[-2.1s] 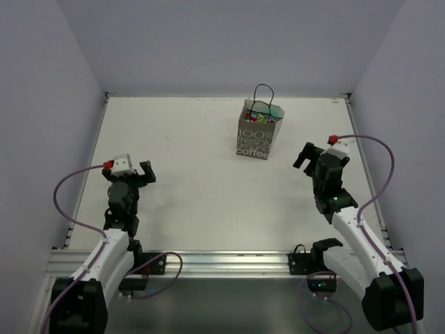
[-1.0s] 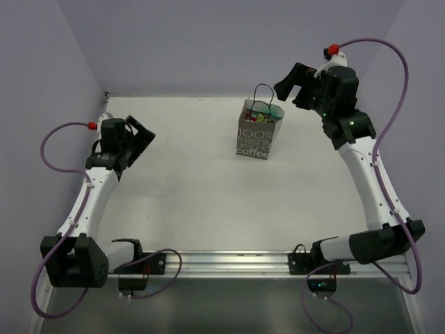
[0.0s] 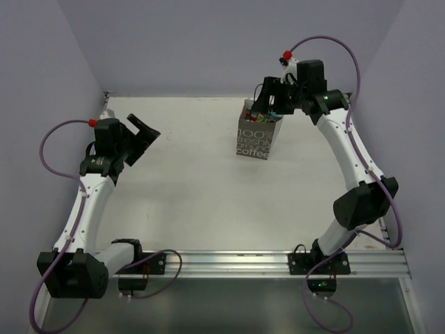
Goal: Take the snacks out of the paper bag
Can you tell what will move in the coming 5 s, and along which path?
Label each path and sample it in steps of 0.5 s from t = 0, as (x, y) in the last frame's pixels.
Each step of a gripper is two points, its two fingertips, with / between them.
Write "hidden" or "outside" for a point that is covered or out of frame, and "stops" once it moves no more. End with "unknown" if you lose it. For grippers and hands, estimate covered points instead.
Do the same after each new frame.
paper coffee bag: (259, 131) (259, 131) (258, 131) (252, 140) (245, 154) (236, 169) (232, 171) stops
light green snack packet: (261, 120) (261, 120) (259, 121) (250, 128) hidden (228, 159) (222, 161) stops
small pink-red snack packet: (256, 120) (256, 120) (256, 120) (255, 131) (248, 147) (237, 160) (233, 163) stops
teal candy pouch: (264, 115) (264, 115) (264, 116) (263, 126) hidden (245, 159) (241, 162) stops
large red snack bag: (256, 125) (256, 125) (256, 125) (249, 132) (243, 148) (232, 161) (227, 163) stops
robot's left gripper: (143, 151)/(158, 133) (146, 150)/(161, 133) (149, 150)/(162, 132) (151, 151)/(163, 133) (154, 155)/(166, 137) (152, 153)/(165, 136) (153, 154)/(165, 138) (148, 150)/(163, 136) (146, 157)/(165, 143) (148, 154)/(168, 141) (151, 156)/(172, 144)
robot's right gripper: (253, 108)/(269, 109) (260, 107)/(266, 107) (257, 112)/(257, 112) (246, 119)/(246, 119) (227, 146)/(227, 146) (218, 150)/(218, 150) (210, 155)/(211, 155) (211, 161)/(236, 152) (227, 154)/(241, 150) (230, 153)/(239, 150) (220, 157)/(229, 155)

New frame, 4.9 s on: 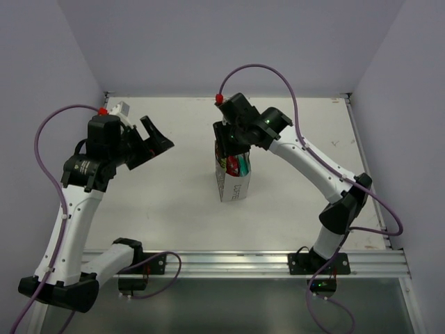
light green snack packet: (222, 161) (223, 160) (225, 156) (240, 140) (290, 123) (321, 145) (310, 164) (310, 164) (310, 164) hidden hidden
robot's right gripper: (220, 155)/(229, 153) (223, 159)/(230, 158) (226, 155)/(226, 155) (240, 129)/(240, 129) (300, 94)/(300, 94) (328, 139)/(328, 139) (319, 134)/(329, 139) (251, 114)/(261, 115) (233, 138)/(239, 136) (232, 152)/(236, 151) (228, 154)/(233, 152)

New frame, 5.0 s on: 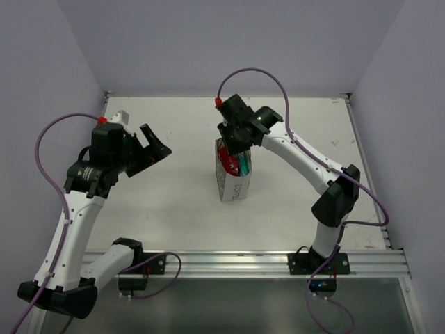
small pink-red snack packet: (233, 163) (234, 162) (234, 162) (235, 157) (243, 128) (298, 112) (317, 153) (316, 162) stops
robot's left gripper: (149, 163)/(170, 151) (149, 164)/(171, 151) (150, 164)/(171, 152) (150, 164)/(171, 152) (150, 167)/(171, 155) (149, 169)/(170, 157) (150, 170)/(170, 158) (149, 172)/(170, 160) stops
robot's right gripper: (228, 154)/(233, 152) (229, 153)/(233, 151) (229, 154)/(232, 153) (231, 152)/(231, 152) (242, 114)/(242, 114) (311, 95)/(311, 95) (322, 146)/(322, 146) (315, 147)/(320, 149) (299, 127)/(315, 132) (243, 118)/(254, 116) (237, 141)/(243, 139)

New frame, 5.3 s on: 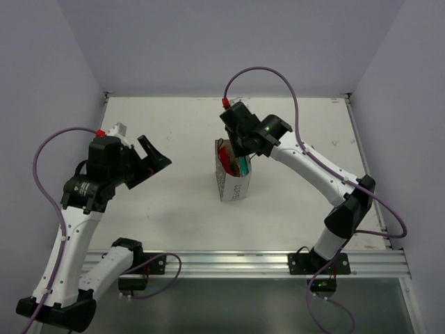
teal candy pouch: (241, 162) (243, 164) (243, 165) (243, 165) (243, 161) (242, 157) (238, 139) (247, 108) (286, 87) (312, 93) (297, 120)
robot's left gripper: (150, 174)/(170, 161) (150, 175)/(170, 162) (150, 176)/(170, 163) (150, 176)/(170, 163) (150, 178)/(170, 165) (151, 178)/(171, 165) (153, 176)/(172, 164) (180, 139)/(200, 129) (195, 144)/(218, 137) (207, 149)/(223, 144) (216, 147)/(216, 147)
robot's right gripper: (239, 150)/(245, 148) (238, 155)/(244, 153) (238, 156)/(243, 154) (238, 158)/(244, 156) (241, 158)/(242, 158) (239, 150)/(239, 150) (236, 121)/(236, 121) (247, 89)/(247, 89) (300, 55)/(300, 55) (317, 77)/(317, 77) (307, 101)/(307, 101)

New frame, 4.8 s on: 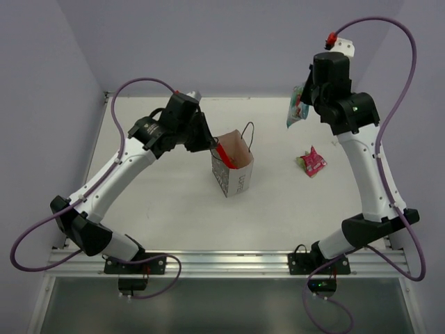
paper coffee bag: (232, 164) (230, 165) (226, 170) stops
light green snack packet: (310, 164) (310, 164) (310, 164) (310, 164) (311, 164) (319, 164) stops
small pink-red snack packet: (314, 162) (314, 162) (314, 162) (314, 162) (316, 164) (333, 178) (339, 182) hidden hidden (339, 182) (339, 182)
teal candy pouch: (298, 106) (295, 134) (291, 151) (288, 150) (289, 156) (291, 165) stops
large red snack bag: (225, 159) (222, 159) (218, 165) stops
olive green snack packet: (232, 164) (231, 165) (227, 169) stops
robot's left gripper: (214, 146)/(217, 145) (214, 148)/(214, 148) (212, 154)/(212, 154) (209, 154)/(209, 154) (209, 156)/(209, 156) (206, 160)/(206, 160) (206, 164)/(206, 164) (204, 166)/(204, 166) (203, 167)/(203, 167) stops
robot's right gripper: (311, 89)/(311, 89) (305, 112)/(305, 112) (298, 133)/(298, 133) (293, 125)/(293, 125) (300, 145)/(305, 147) (292, 143)/(305, 146) (260, 123)/(267, 123) (229, 129)/(236, 128) (221, 151)/(227, 149) (214, 159)/(219, 158) (216, 161)/(221, 160)

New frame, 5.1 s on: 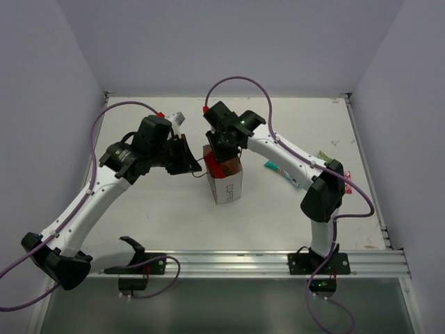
paper coffee bag: (224, 173) (223, 173) (223, 169) (221, 157) (219, 151) (220, 156) (220, 158) (222, 157) (224, 157) (218, 164) (207, 162)
large red snack bag: (215, 166) (214, 167) (217, 163) (220, 152) (218, 146) (218, 148) (216, 149) (218, 150) (217, 146) (216, 148) (211, 143)
olive green snack packet: (225, 171) hidden hidden (214, 162) (213, 159) hidden hidden hidden (226, 148) hidden hidden
robot's right gripper: (217, 162)/(221, 161) (215, 165)/(215, 165) (217, 160)/(217, 160) (215, 141)/(215, 141) (215, 138)/(215, 138) (212, 139)/(212, 139) (210, 142)/(210, 142) (209, 140)/(209, 140) (212, 138)/(212, 138) (213, 140)/(213, 140) (206, 137)/(206, 137)

